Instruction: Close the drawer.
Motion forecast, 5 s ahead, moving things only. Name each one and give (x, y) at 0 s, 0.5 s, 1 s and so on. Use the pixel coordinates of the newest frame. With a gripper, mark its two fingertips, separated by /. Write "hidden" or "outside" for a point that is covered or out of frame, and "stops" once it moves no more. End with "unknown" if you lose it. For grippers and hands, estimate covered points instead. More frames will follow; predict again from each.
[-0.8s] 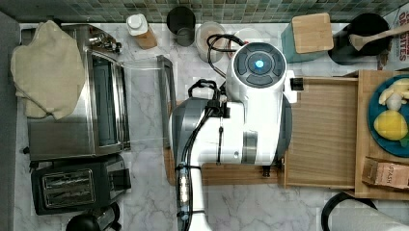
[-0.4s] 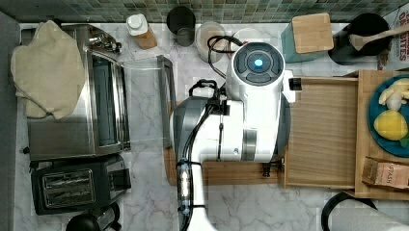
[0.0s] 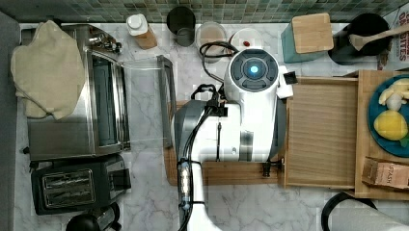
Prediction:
wooden drawer with black handle: (318, 131) (318, 131) (318, 131) (318, 131) (318, 131) (325, 131) (344, 132) (366, 133) (381, 134) (387, 134) (387, 134)
gripper: (245, 108)/(239, 105) (248, 103)/(242, 101) (245, 106)/(240, 105) (246, 116)/(241, 116) (256, 120)/(252, 119) (271, 122)/(266, 121) (283, 124)/(278, 124) (313, 126)/(307, 126) (329, 128)/(323, 127) (335, 128)/(329, 127) (335, 127)/(329, 127)

